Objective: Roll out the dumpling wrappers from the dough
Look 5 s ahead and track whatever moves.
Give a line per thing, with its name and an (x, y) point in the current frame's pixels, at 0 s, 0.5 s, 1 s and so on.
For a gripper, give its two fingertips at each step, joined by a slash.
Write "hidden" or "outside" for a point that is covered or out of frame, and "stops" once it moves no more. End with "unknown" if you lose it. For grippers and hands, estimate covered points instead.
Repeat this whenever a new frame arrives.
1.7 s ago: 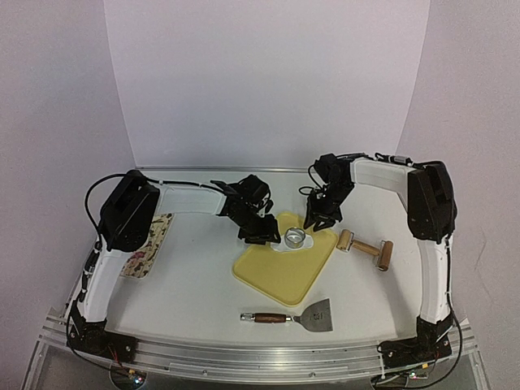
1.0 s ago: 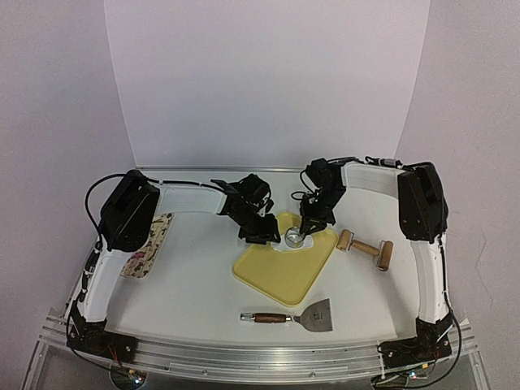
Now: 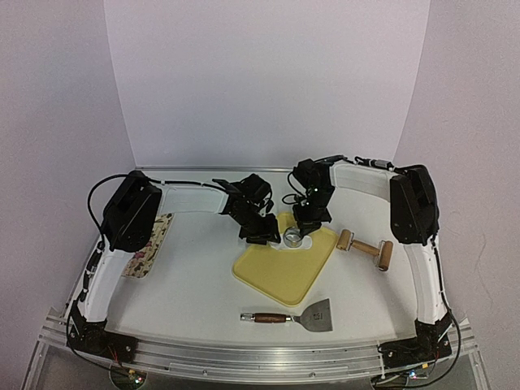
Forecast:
white dough sheet with a hole: (291, 242) (292, 242) (291, 244) (289, 247) (294, 241) (299, 233) (292, 242) (289, 246) (293, 240) (294, 240) (292, 245)
left gripper: (280, 242)/(267, 244) (281, 240)/(273, 242) (278, 245)/(273, 247) (274, 253)/(270, 255) (285, 239)/(282, 242) (295, 223)/(291, 226) (279, 239)/(274, 242) (277, 246)/(266, 250) (282, 233)/(262, 238) (283, 235)/(264, 240) (292, 224)/(276, 230)
right gripper: (301, 235)/(304, 236) (301, 235)/(304, 236) (300, 235)/(303, 236) (299, 236)/(302, 236) (299, 236)/(302, 236) (299, 236)/(302, 236) (299, 236)/(302, 236) (299, 236)/(303, 237) (298, 237)/(306, 238) (299, 229)/(313, 229) (312, 216)/(327, 218)

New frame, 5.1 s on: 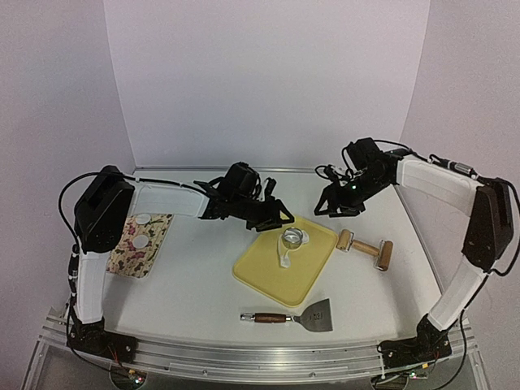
white dough sheet with a hole: (292, 247) (286, 252) hidden (291, 250) (292, 243) (298, 235) (303, 229) (311, 228) (318, 229) (320, 241) (320, 241)
left gripper: (294, 220)/(279, 227) (279, 223)/(257, 234) (257, 216)/(232, 228) (249, 214)/(222, 227) (246, 214)/(220, 227) (250, 217)/(223, 229) (278, 226)/(252, 234) (292, 230)/(269, 235) (287, 234)/(262, 239) (284, 232)/(258, 237) (278, 232)/(251, 237)
right gripper: (315, 214)/(330, 216) (286, 234)/(300, 238) (267, 261)/(280, 263) (265, 270)/(272, 271) (269, 260)/(274, 263) (285, 231)/(289, 232) (301, 216)/(306, 217) (314, 218)/(318, 219) (320, 220)/(325, 221) (314, 223)/(322, 223) (303, 226)/(314, 225)

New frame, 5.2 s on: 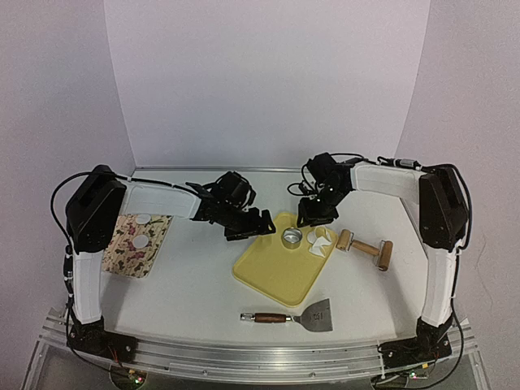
metal ring cutter: (292, 238) (291, 238) (289, 241) (280, 249) (275, 248) (271, 246) (267, 250) (266, 254) (267, 255) (277, 247) (330, 229)
round white dumpling wrapper: (292, 241) (291, 242) (289, 244) (280, 252) (275, 251) (272, 249) hidden hidden (272, 262) stops
left gripper: (275, 232)/(249, 237) (263, 229)/(235, 236) (258, 229)/(231, 237) (253, 232)/(226, 239) (262, 233)/(235, 241) (269, 237)/(243, 244) (266, 246)/(241, 253) (265, 253)/(239, 261) (267, 255)/(239, 260) (265, 245)/(242, 249) (222, 222)/(209, 233)
right gripper: (298, 227)/(311, 226) (296, 234)/(303, 234) (292, 239)/(296, 239) (285, 246)/(289, 246) (280, 244)/(284, 244) (275, 243)/(279, 243) (266, 248)/(271, 249) (264, 252)/(269, 253) (266, 252)/(271, 252) (277, 243)/(282, 244) (333, 226)/(337, 228)

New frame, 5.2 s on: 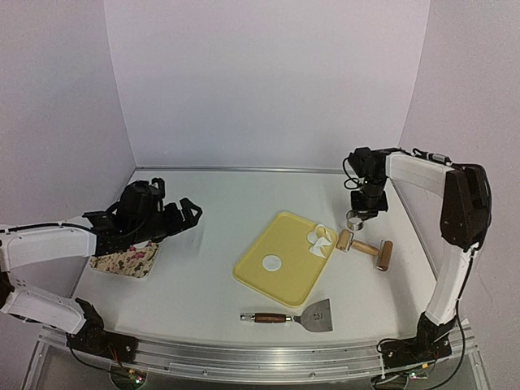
metal ring cutter: (355, 220) (367, 221) (367, 225) stops
metal spatula with wooden handle: (296, 317) (296, 317) (296, 317) (296, 317) (296, 317) (296, 317) (295, 299) (288, 256) (280, 237) (280, 239) (276, 240)
left gripper: (201, 211)/(193, 225) (205, 213)/(200, 224) (229, 220)/(221, 231) (235, 226)/(222, 236) (239, 232)/(222, 240) (244, 238)/(222, 244) (245, 235)/(221, 243) (246, 226)/(227, 240) (242, 220)/(231, 239) (246, 228)/(239, 241) (250, 229)/(243, 242)
right gripper: (358, 219)/(362, 220) (372, 219)/(375, 222) (371, 219)/(385, 221) (353, 247)/(366, 250) (335, 278)/(346, 280) (317, 309)/(325, 311) (317, 294)/(321, 298) (311, 252)/(314, 256) (303, 234)/(306, 238) stops

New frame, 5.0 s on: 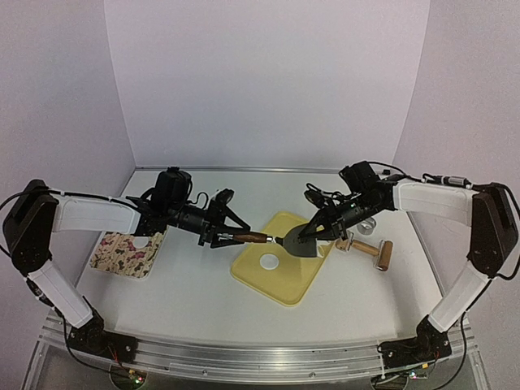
white dough sheet with a hole: (318, 241) (318, 241) (318, 241) (318, 241) (316, 241) (296, 237) (291, 234) stops
round white dumpling wrapper: (269, 262) (269, 262) (269, 262) (269, 262) (269, 262) (270, 277) (267, 275) (270, 275) (271, 275) (277, 274) (286, 273)
metal spatula with wooden handle: (276, 240) (275, 236) (260, 232) (248, 238) (239, 245) (233, 242) (232, 260) (236, 263) (237, 263) (243, 263) (253, 263)
left gripper: (250, 229)/(244, 242) (252, 229)/(248, 238) (243, 226)/(237, 234) (234, 230)/(226, 237) (227, 235)/(219, 241) (223, 233)/(213, 237) (223, 245)/(212, 250) (226, 248)/(215, 253) (225, 249)/(215, 255) (231, 250)/(221, 256) (240, 251)/(231, 258)
right gripper: (299, 235)/(302, 239) (297, 232)/(301, 237) (314, 241)/(329, 248) (320, 257)/(336, 261) (319, 265)/(326, 266) (313, 257)/(317, 258) (310, 253)/(313, 254) stops

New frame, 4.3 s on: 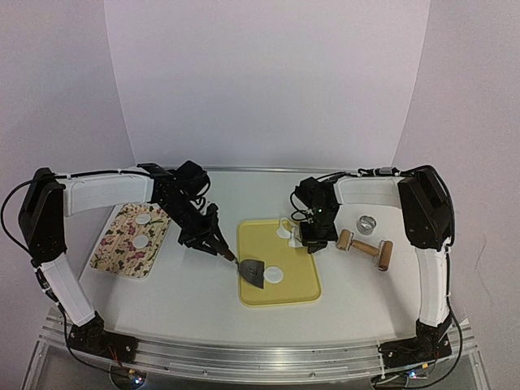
round white dumpling wrapper: (274, 275) (283, 274) (292, 273) (301, 273) (303, 274) (303, 274) (288, 257) (266, 232) (186, 215) (137, 224) (118, 227)
metal spatula with wooden handle: (240, 263) (250, 263) (260, 263) (270, 264) (276, 267) (277, 269) (262, 255) (240, 232) (166, 217) (121, 224) (106, 224)
left gripper: (228, 249)/(218, 255) (237, 251)/(228, 257) (246, 252)/(238, 259) (256, 255)/(247, 261) (261, 257)/(253, 264) (261, 260)/(255, 267) (245, 248)/(239, 256) (222, 227)/(216, 236) (152, 214)/(146, 223) (111, 219)/(105, 228) (99, 217)/(91, 223)

